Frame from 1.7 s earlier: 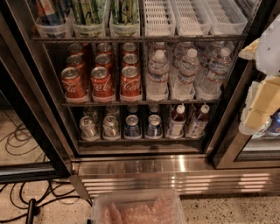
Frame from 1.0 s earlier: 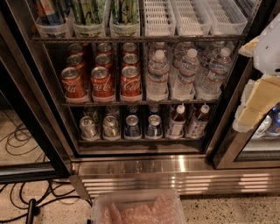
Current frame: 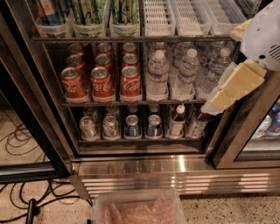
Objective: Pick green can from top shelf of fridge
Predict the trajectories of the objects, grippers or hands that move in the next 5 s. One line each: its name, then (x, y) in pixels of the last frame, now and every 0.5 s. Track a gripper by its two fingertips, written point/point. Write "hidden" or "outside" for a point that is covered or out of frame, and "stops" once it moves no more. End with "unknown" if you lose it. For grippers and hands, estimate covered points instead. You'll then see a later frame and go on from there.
robot gripper: (205, 110)/(230, 34) (182, 99)/(218, 28) (159, 87)/(206, 21) (144, 80)/(198, 17) (130, 79)/(190, 17) (99, 69)/(167, 10) (78, 57)/(149, 2) (71, 52)/(144, 0) (74, 48)/(145, 0) (81, 42)/(146, 0) (87, 32)/(143, 0)

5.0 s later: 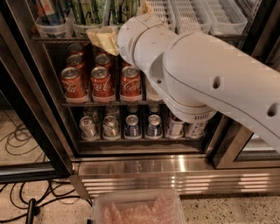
green can: (125, 14) (125, 14) (125, 14) (125, 14) (125, 14) (125, 14) (125, 14) (125, 14) (124, 13) (124, 12) (122, 9)
robot gripper: (87, 32)/(143, 0) (90, 28)/(142, 0) (93, 24)/(142, 0) (97, 20)/(143, 0) (101, 16)/(147, 0) (103, 13)/(147, 0) (101, 11)/(145, 0) (101, 10)/(143, 0) (104, 8)/(140, 0) (105, 7)/(138, 0) (103, 4)/(137, 0)

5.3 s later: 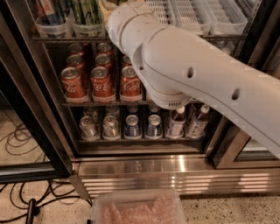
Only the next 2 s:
green can: (119, 5) (108, 6) (97, 17) (105, 42) (113, 67)
robot gripper: (101, 1)/(135, 0) (88, 5)/(125, 1) (77, 21)/(115, 4) (87, 47)/(122, 30) (97, 73)/(129, 56)

